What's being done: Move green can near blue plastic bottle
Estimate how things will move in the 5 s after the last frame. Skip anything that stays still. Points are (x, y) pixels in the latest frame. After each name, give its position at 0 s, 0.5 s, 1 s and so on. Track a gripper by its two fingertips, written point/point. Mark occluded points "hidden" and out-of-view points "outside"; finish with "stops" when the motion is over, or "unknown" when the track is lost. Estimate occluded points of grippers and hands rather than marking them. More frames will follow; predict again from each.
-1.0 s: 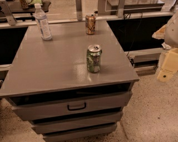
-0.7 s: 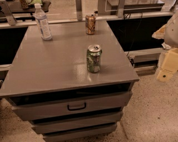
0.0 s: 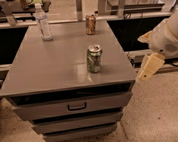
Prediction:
green soda can: (94, 59) (94, 59) (94, 59) (94, 59) (92, 57) (96, 50) (101, 40) (92, 37) (83, 34) (71, 29) (63, 29)
robot gripper with yellow fingers: (139, 82)/(139, 39) (121, 78)/(124, 42) (106, 75)/(112, 44) (94, 71)/(100, 46) (86, 64)/(91, 50) (89, 56)/(93, 43) (94, 46)/(99, 32) (85, 43)/(90, 30) (76, 40)/(82, 27) (64, 33)/(70, 22) (56, 32)/(62, 22)

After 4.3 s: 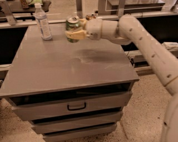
green soda can: (73, 29) (66, 29) (58, 28) (53, 29) (53, 30) (53, 31) (55, 31) (56, 30) (58, 31) stops
robot gripper with yellow fingers: (66, 34)/(72, 22) (58, 32)/(65, 22) (51, 31)/(57, 22) (46, 30)/(52, 22) (45, 31)/(52, 23) (45, 32)/(52, 24) (48, 32)/(54, 24) (48, 32)/(56, 23) (46, 35)/(60, 21) (52, 38)/(69, 21) (64, 39)/(81, 20)

